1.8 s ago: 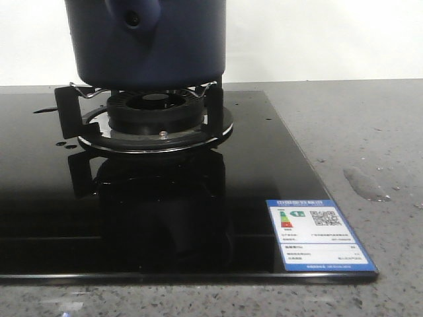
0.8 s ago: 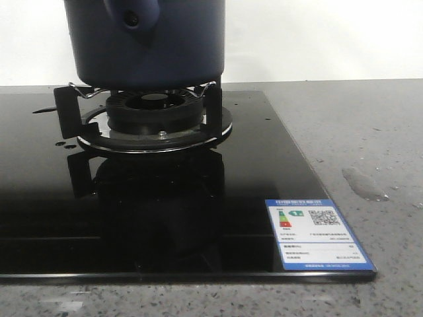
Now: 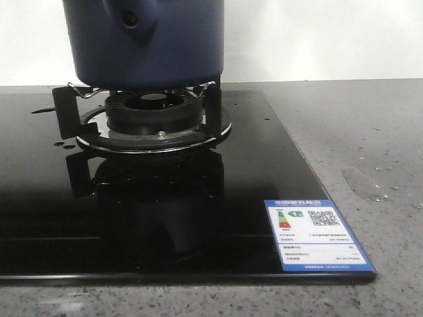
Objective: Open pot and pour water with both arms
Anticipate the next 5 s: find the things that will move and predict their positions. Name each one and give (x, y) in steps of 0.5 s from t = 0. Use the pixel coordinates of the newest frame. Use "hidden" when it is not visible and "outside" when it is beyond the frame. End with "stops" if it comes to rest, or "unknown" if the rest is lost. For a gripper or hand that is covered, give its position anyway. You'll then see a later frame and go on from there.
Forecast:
light blue bowl: hidden (417, 63) (417, 77) (417, 97) (416, 106) stops

